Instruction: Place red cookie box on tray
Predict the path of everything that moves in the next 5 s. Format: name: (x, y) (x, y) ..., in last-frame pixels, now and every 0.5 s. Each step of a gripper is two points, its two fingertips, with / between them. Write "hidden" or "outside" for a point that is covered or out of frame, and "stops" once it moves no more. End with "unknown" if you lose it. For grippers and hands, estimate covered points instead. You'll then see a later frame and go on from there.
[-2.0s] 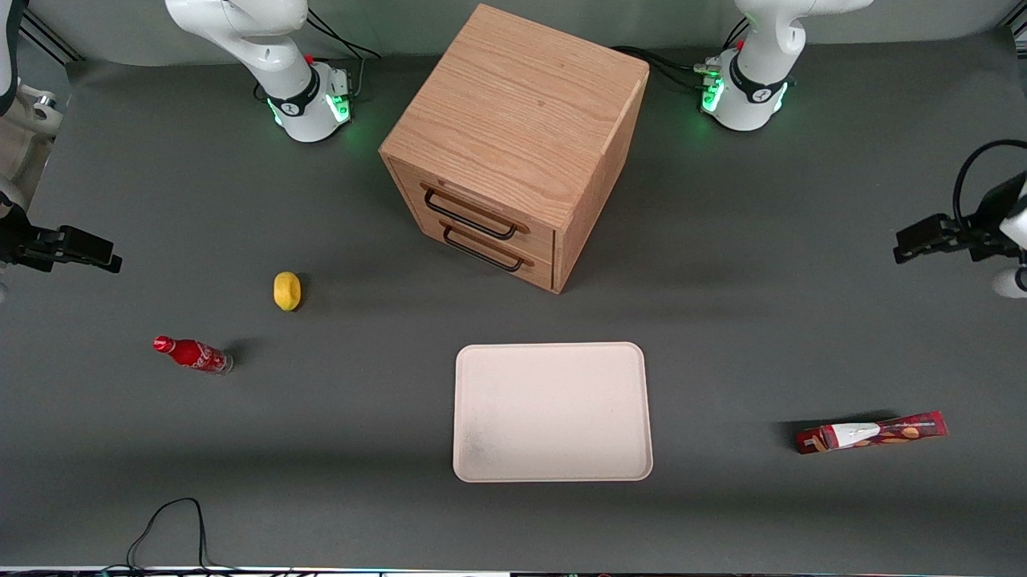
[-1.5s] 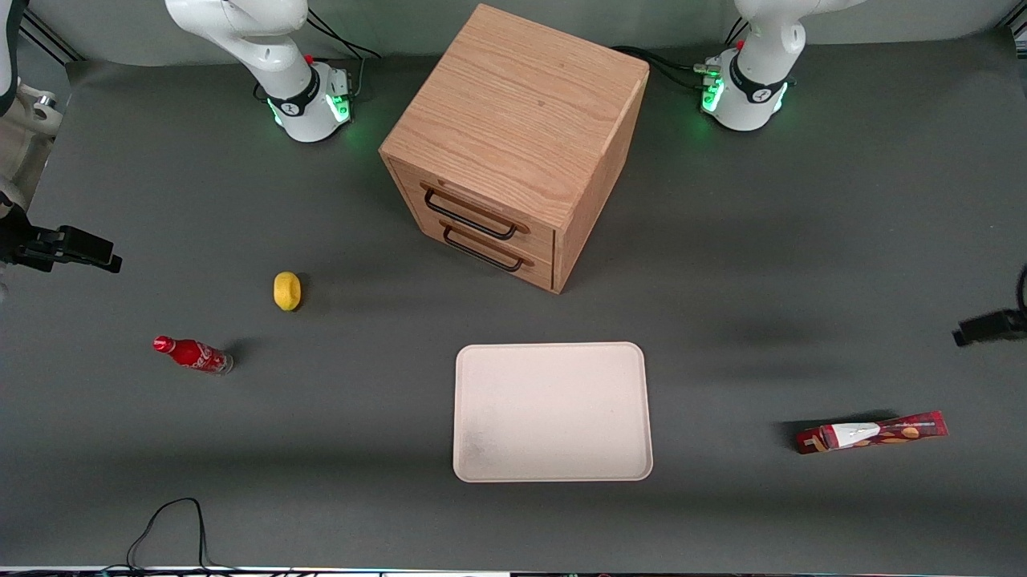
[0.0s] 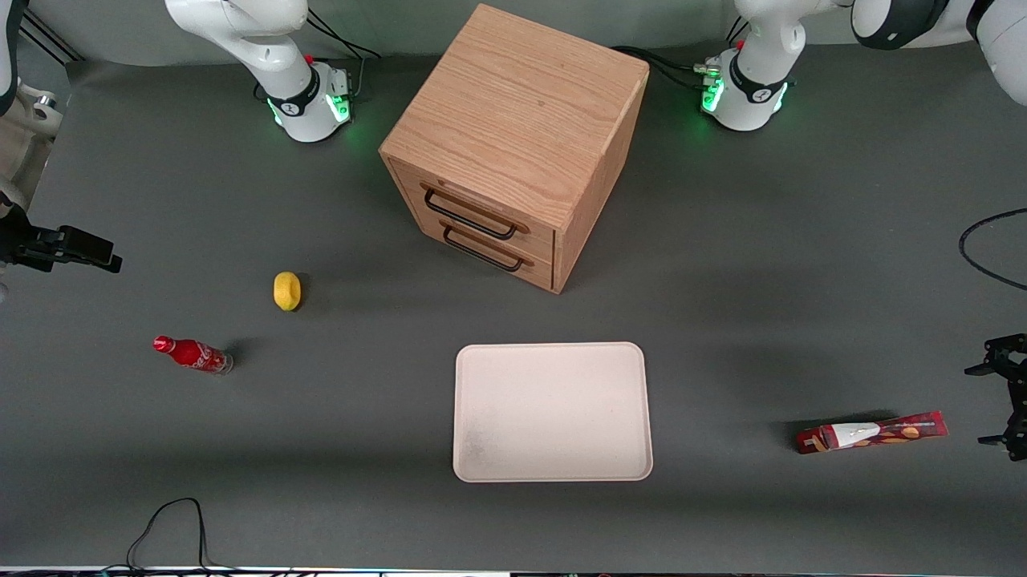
red cookie box: (871, 433) (871, 433) (871, 433) (871, 433) (870, 433) (895, 433) (963, 408) (977, 369) (871, 358) (766, 346) (691, 339)
gripper: (984, 439)/(971, 376) (959, 461)/(934, 402) (906, 467)/(888, 414) (889, 455)/(875, 410) (878, 433)/(876, 429) (893, 439)/(893, 438) (999, 413)/(998, 412) outside (949, 361)/(949, 360) (786, 349)/(786, 347) (674, 324)/(675, 323)

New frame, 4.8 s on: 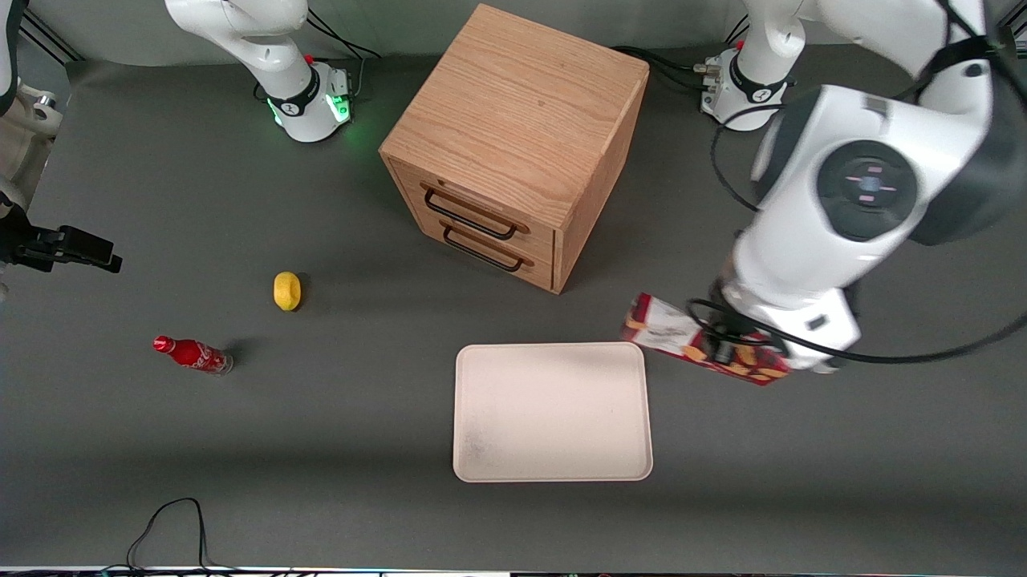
red cookie box: (706, 340) (672, 337) (651, 339) (643, 355) (636, 380) (631, 400) stops
gripper: (706, 333)/(706, 332) (660, 324)/(661, 323) (655, 328)/(656, 328) (640, 345)/(641, 345) (623, 383)/(624, 383) (629, 397)/(630, 397) (622, 400)/(635, 400) (620, 393)/(672, 388) (661, 328)/(724, 316) (767, 306)/(830, 289) (838, 284)/(902, 271)

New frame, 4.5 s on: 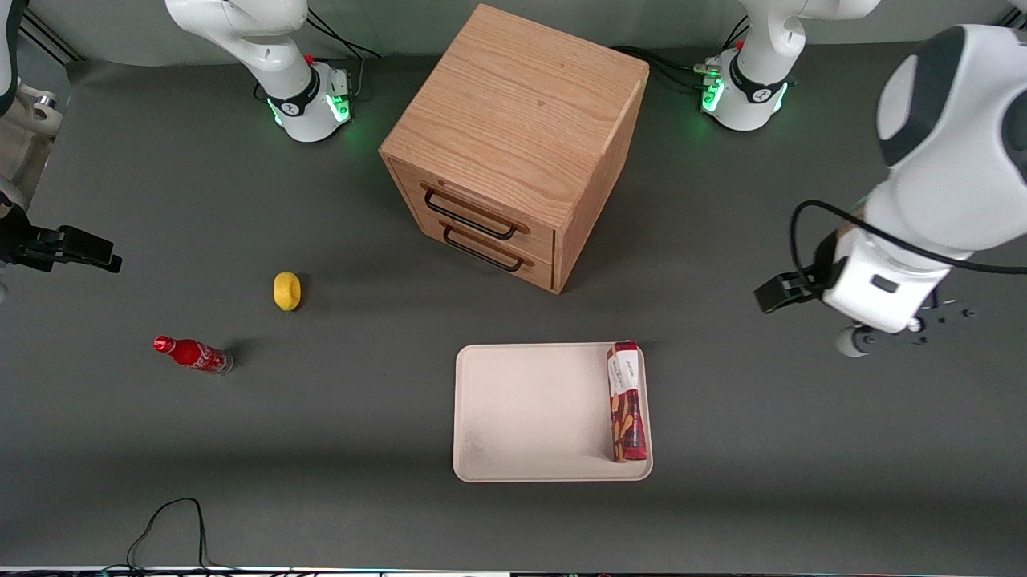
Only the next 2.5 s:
gripper: (768, 306)/(831, 289) (839, 284)/(902, 271) (876, 277)/(940, 265) (881, 261)/(947, 253) (880, 257)/(947, 250) unknown

